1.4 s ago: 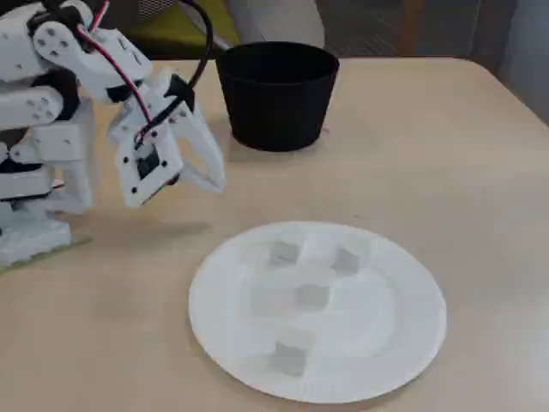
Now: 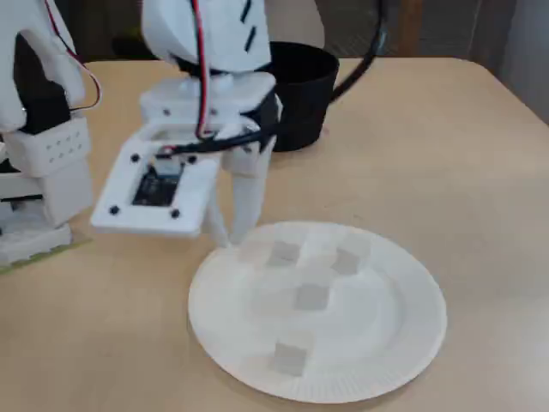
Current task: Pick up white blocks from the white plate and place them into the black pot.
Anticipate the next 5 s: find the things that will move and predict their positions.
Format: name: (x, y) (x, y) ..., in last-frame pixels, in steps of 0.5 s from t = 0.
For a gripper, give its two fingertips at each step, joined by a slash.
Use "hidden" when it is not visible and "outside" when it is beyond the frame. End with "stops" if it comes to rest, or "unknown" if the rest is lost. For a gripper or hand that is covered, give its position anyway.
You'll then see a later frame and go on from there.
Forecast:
white block: (293, 353) (293, 353) (293, 353) (315, 276) (372, 83) hidden hidden hidden hidden hidden hidden
gripper: (229, 247)/(236, 247) (247, 297)/(304, 311) (263, 343)/(321, 363) (279, 353)/(301, 362) (382, 171)/(407, 164) (278, 25)/(290, 15) (287, 57)/(304, 42) (299, 70)/(300, 69) (252, 233)/(252, 233) (272, 273)/(339, 278) (297, 277)/(363, 283)

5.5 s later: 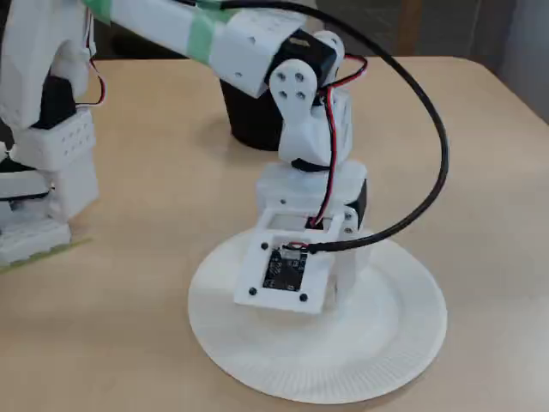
white block: (314, 289) (401, 145) (344, 94) (286, 44) hidden hidden hidden hidden hidden hidden hidden
white block: (352, 254) (352, 254) (352, 254) (352, 254) (352, 254) (352, 254) (352, 254) (352, 254) (352, 254) (353, 252) (399, 221)
gripper: (311, 298)/(331, 301) (402, 174)/(422, 167) (306, 16)/(317, 2) (279, 40)/(284, 27) (296, 58)/(299, 52) (311, 136)/(311, 136) (324, 196)/(329, 193) (317, 238)/(358, 210) (331, 260)/(364, 236) (345, 262)/(362, 248) (383, 239)/(399, 227)

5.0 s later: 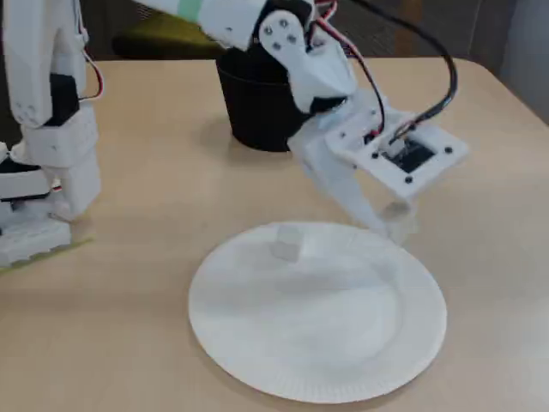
white block: (399, 221) (360, 20) hidden (299, 84) hidden hidden hidden hidden hidden hidden hidden
white block: (287, 245) (287, 245) (287, 245) (287, 245) (287, 245) (287, 245) (287, 245) (287, 245) hidden (411, 170) hidden
gripper: (383, 239)/(399, 227) (359, 37)/(372, 22) (253, 38)/(262, 26) (277, 45)/(291, 21) (279, 62)/(280, 61) (266, 163)/(266, 163) (280, 210)/(319, 206) (269, 231)/(315, 238) (283, 254)/(303, 257) (400, 195)/(420, 186) outside

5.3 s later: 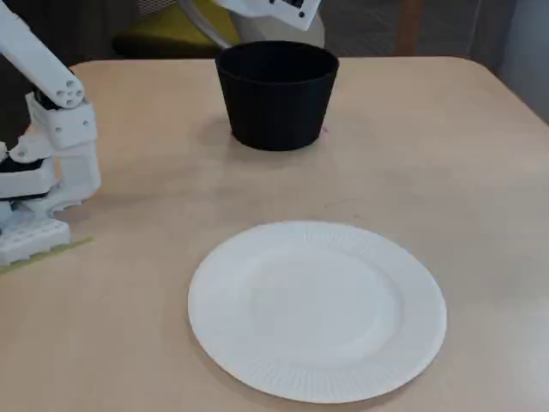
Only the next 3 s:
gripper: (306, 8)/outside (283, 41)/(292, 22) (295, 7)/(297, 4) (251, 16)/(251, 16) (233, 157)/(233, 157) (226, 180)/(226, 180) (226, 180)/(226, 180)

